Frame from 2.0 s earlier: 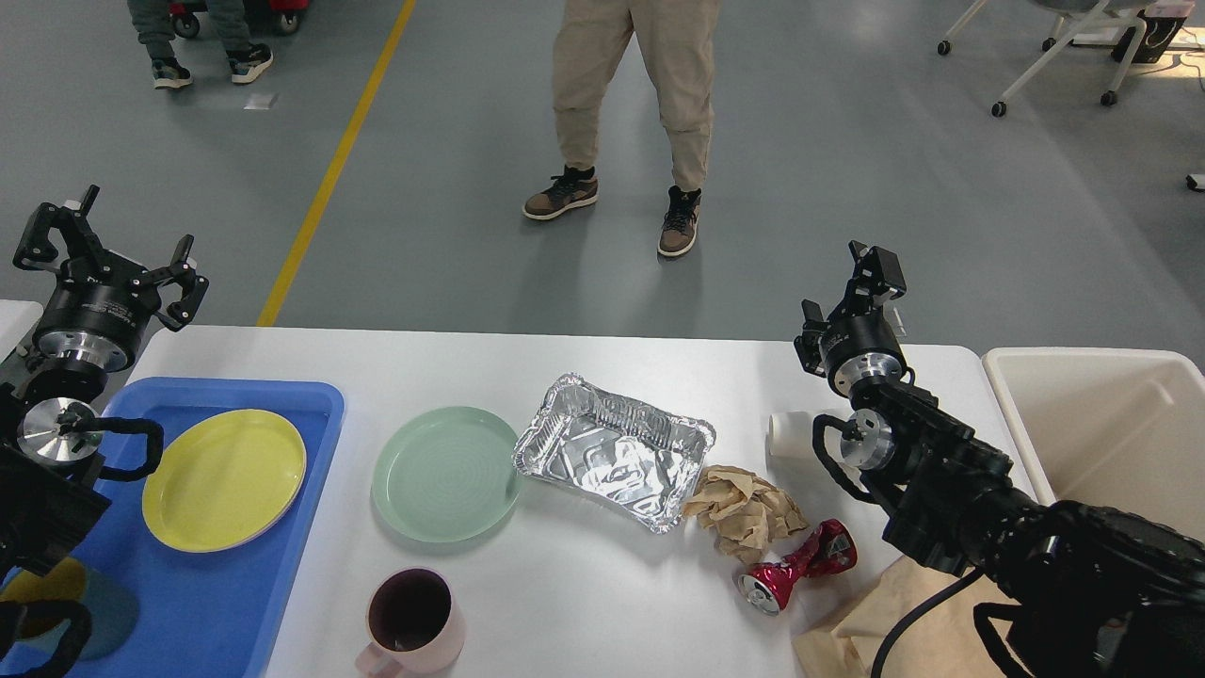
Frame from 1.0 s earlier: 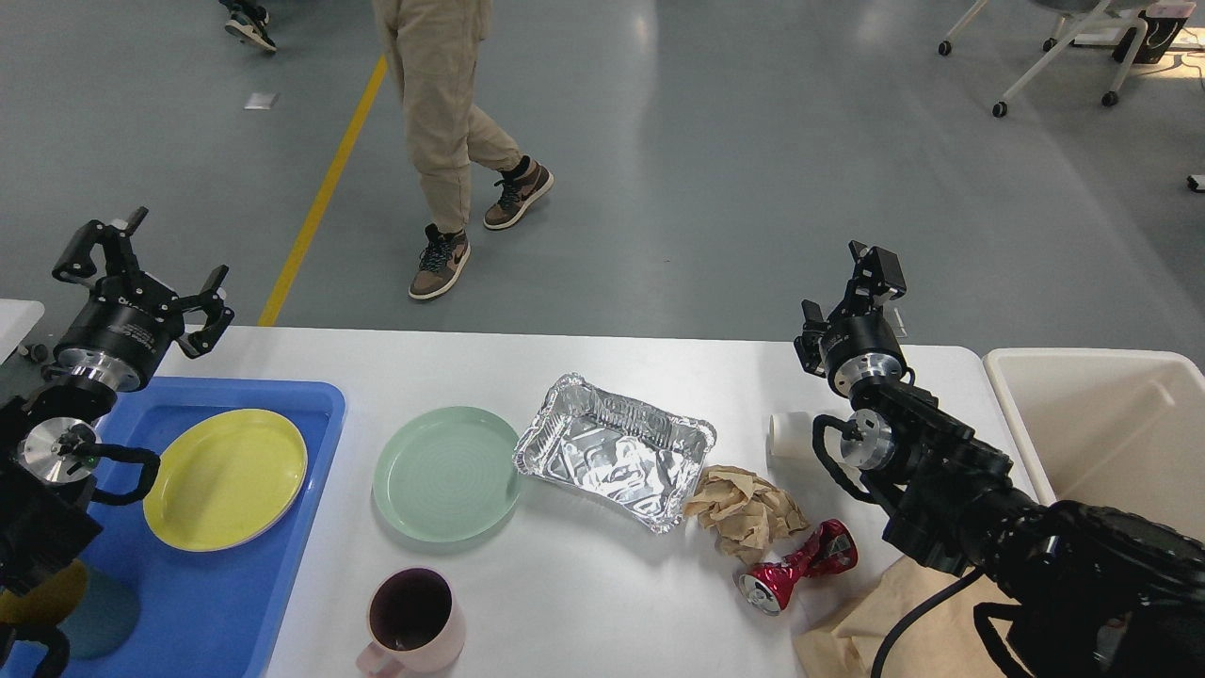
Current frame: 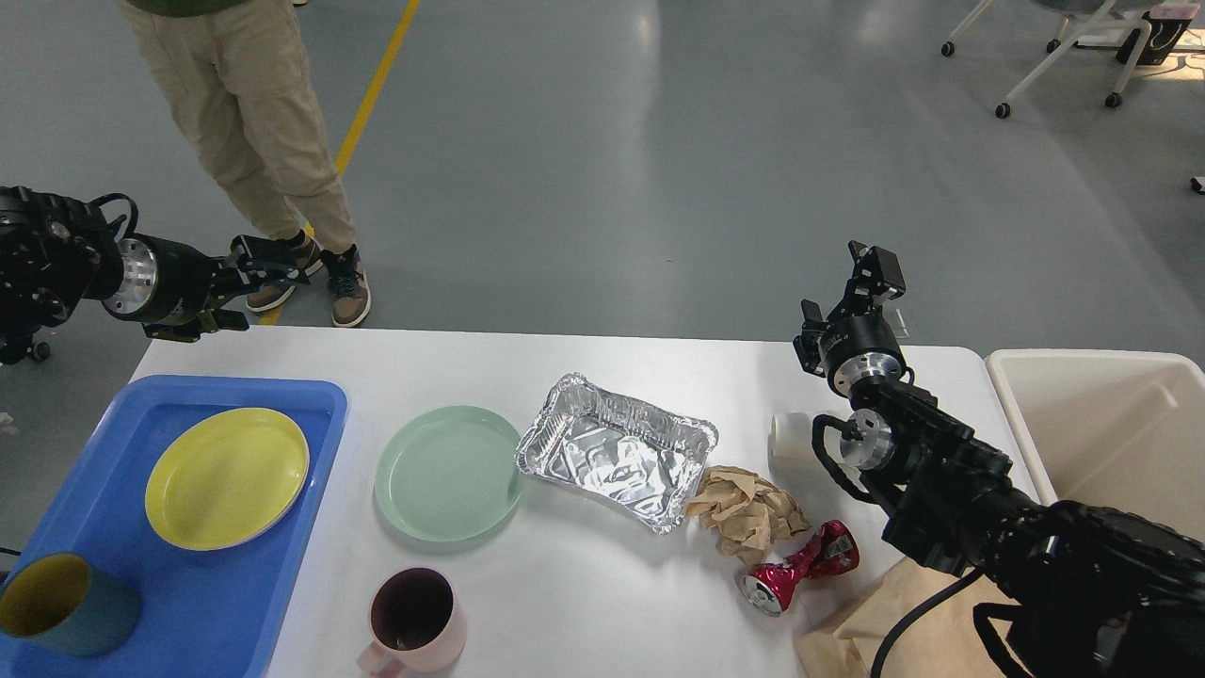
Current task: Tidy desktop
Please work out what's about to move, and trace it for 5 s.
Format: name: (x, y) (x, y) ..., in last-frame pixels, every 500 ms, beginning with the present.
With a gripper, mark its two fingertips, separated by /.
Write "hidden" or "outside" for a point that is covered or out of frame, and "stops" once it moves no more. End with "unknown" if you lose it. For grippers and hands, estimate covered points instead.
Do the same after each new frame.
pink mug: (412, 623) (412, 623) (412, 623) (412, 623) (412, 623) (412, 623) (412, 605) (366, 488) (283, 422) (203, 501) (174, 591)
robot's left gripper: (301, 274)/(244, 312) (274, 372)/(189, 376) (254, 394)/(155, 386) (370, 524)/(287, 502) (409, 576)/(335, 554) (390, 592)/(366, 584) (380, 583)/(380, 583) (329, 472)/(329, 472) (244, 376)/(244, 376) (143, 540)/(143, 540) (127, 603)/(127, 603)

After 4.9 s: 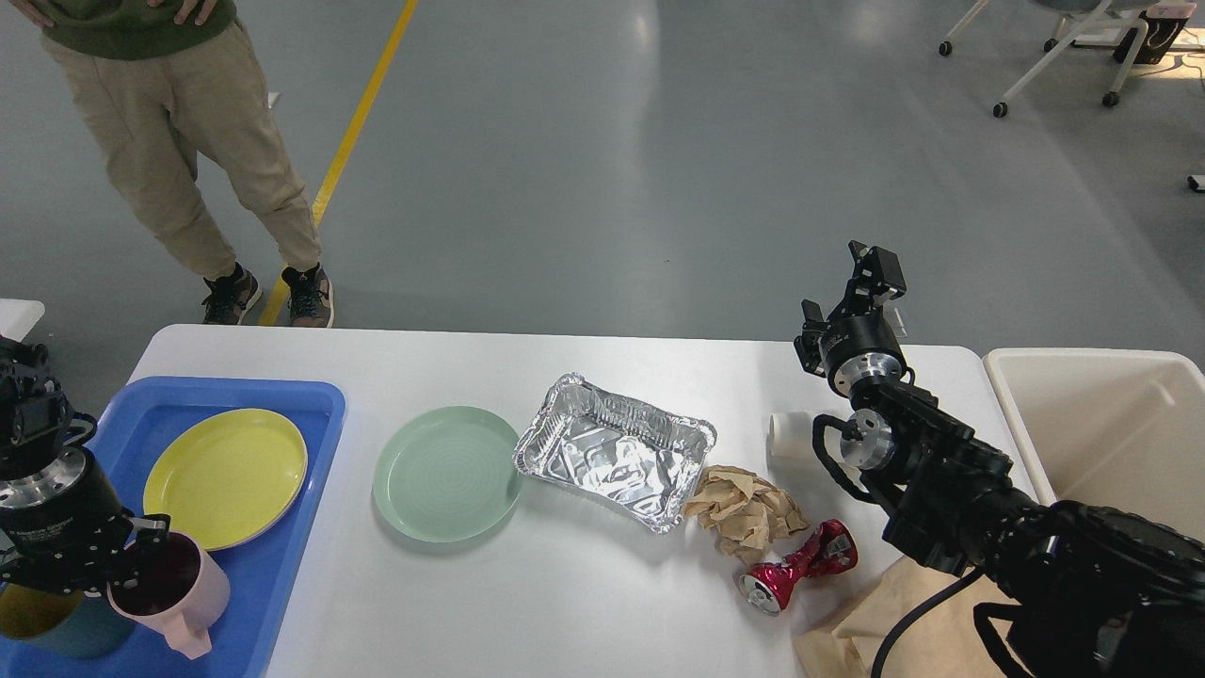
pale green plate: (448, 475) (448, 475) (448, 475) (448, 475) (448, 475) (448, 475) (448, 475) (448, 475) (448, 475) (447, 478) (446, 504)
robot's left gripper: (125, 594)/(125, 594) (154, 605)/(133, 610) (185, 575)/(96, 596) (179, 407)/(82, 416) (203, 238)/(97, 233) (330, 406)/(250, 400) (405, 434)/(337, 430) (422, 460)/(356, 459) (418, 476)/(356, 478) (400, 488)/(360, 491) (376, 530)/(375, 530)

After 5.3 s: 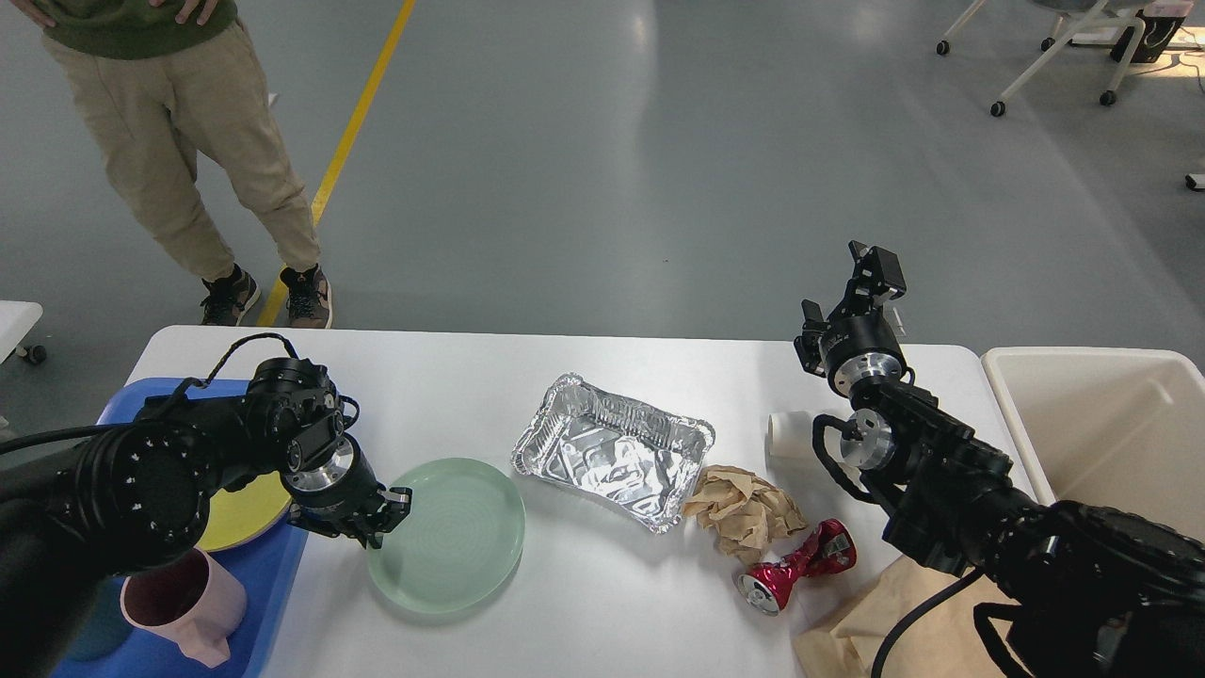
pale green plate: (446, 535) (416, 417) (404, 283) (332, 259) (212, 364) (196, 424) (221, 454) (220, 464) (226, 476) stops
robot's left gripper: (371, 536)/(371, 536) (339, 416)/(339, 416) (313, 215)/(313, 215) (250, 243)/(250, 243) (107, 405)/(107, 405) (124, 457)/(124, 457) (130, 480)/(130, 480) (171, 455)/(91, 492) (165, 415)/(90, 457) (157, 306)/(134, 372) (204, 263)/(204, 331)

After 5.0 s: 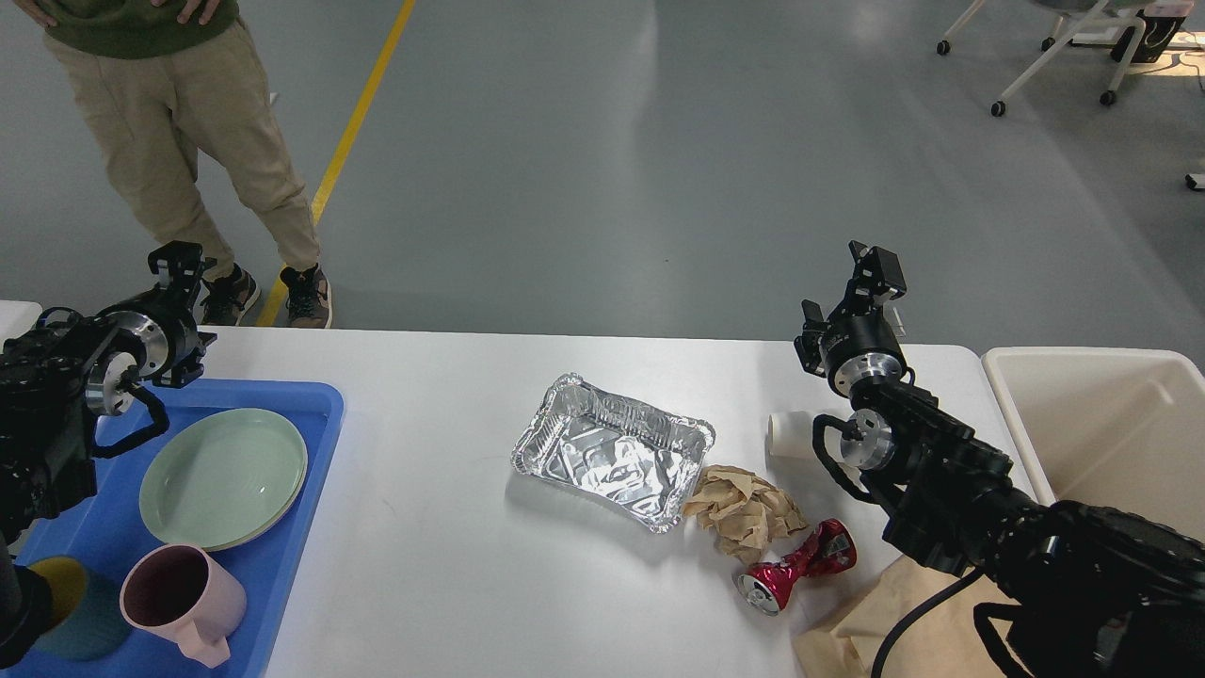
robot's left gripper: (203, 264)/(202, 332) (185, 199)/(230, 264) (181, 128)/(237, 194) (180, 155)/(239, 214) (197, 207)/(253, 261) (209, 222)/(264, 273) (169, 204)/(234, 248) stops
robot's right gripper: (858, 246)/(814, 299) (858, 246)/(814, 299) (858, 246)/(814, 299) (858, 246)/(814, 299) (857, 246)/(814, 299) (858, 246)/(814, 299) (858, 246)/(814, 299) (858, 246)/(814, 299) (858, 238)/(814, 292) (901, 209)/(854, 264) (926, 221)/(879, 276)

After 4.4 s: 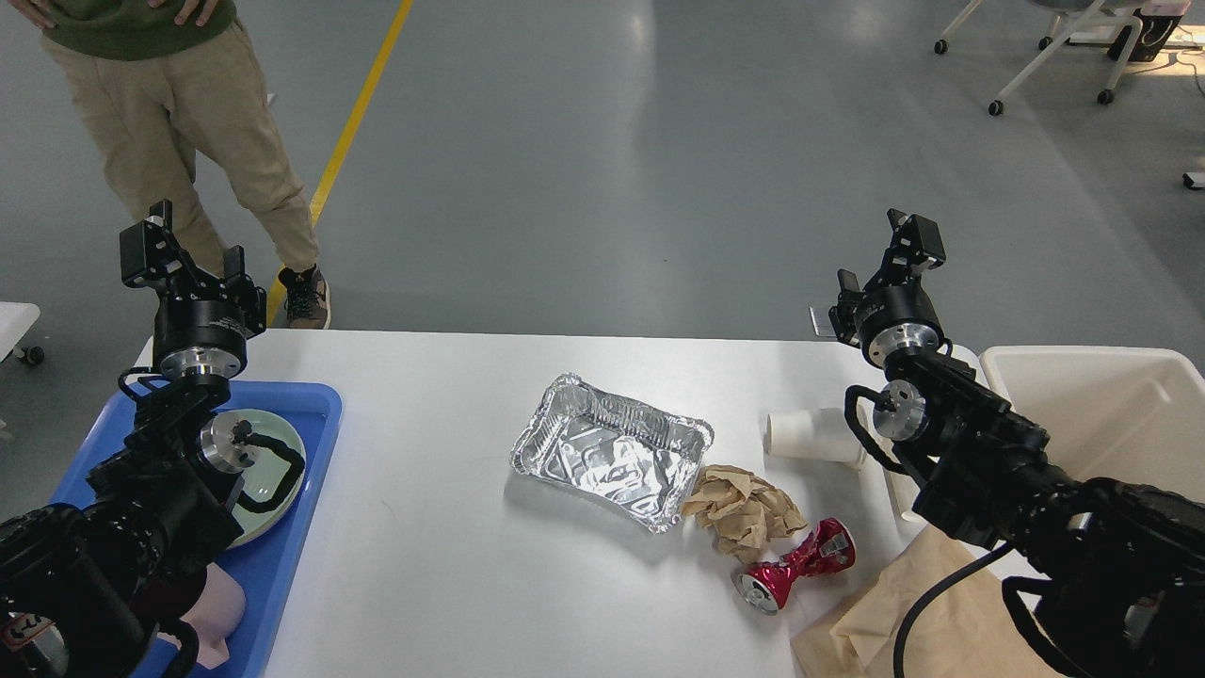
robot's right gripper: (898, 211)/(851, 266) (926, 218)/(879, 273) (929, 222)/(882, 277) (982, 182)/(929, 239) (749, 245)/(790, 287) (715, 381)/(789, 391) (740, 274)/(834, 266) (743, 440)/(821, 442) (708, 482)/(779, 497) (716, 482)/(782, 497) (754, 506)/(754, 506)

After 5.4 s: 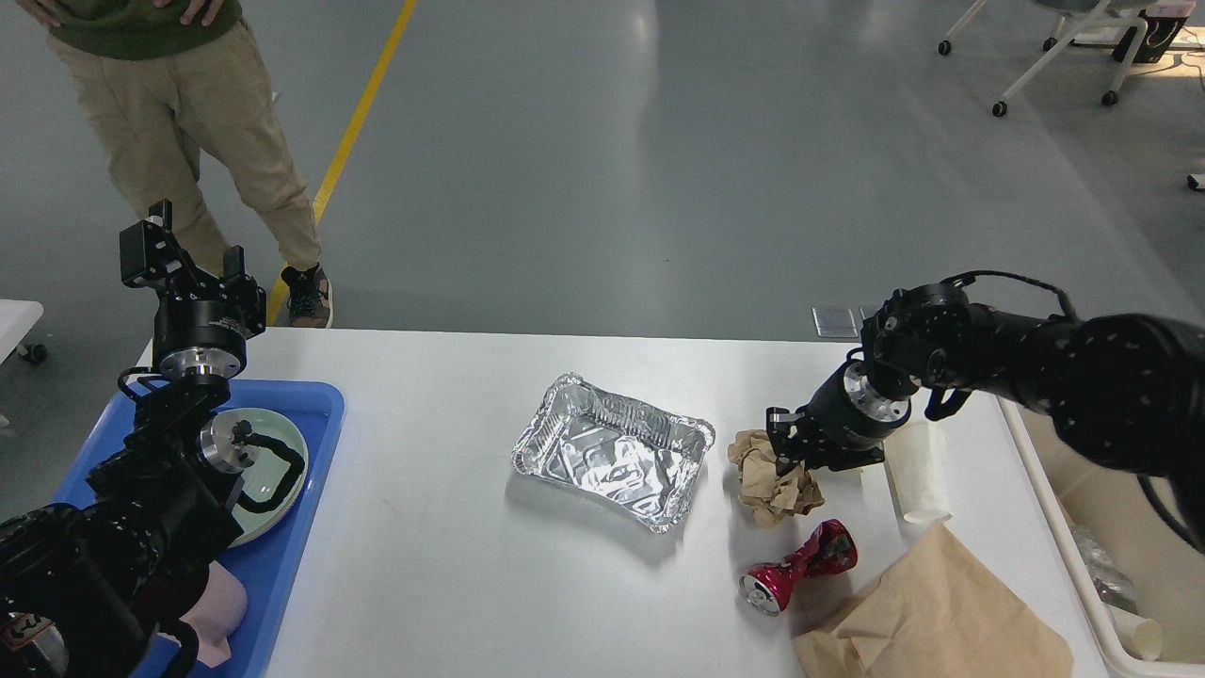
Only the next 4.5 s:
crumpled brown paper: (774, 476) (863, 271) (1017, 203) (1136, 381) hidden hidden hidden hidden hidden hidden
robot's right gripper: (776, 473)/(776, 473) (854, 309)/(854, 309) (1021, 177)/(1021, 177) (1164, 388)/outside (1116, 400)/(1187, 449) (911, 215)/(991, 235) (772, 222)/(867, 236) (705, 399)/(772, 428) (668, 458)/(728, 485) (693, 490)/(693, 491)

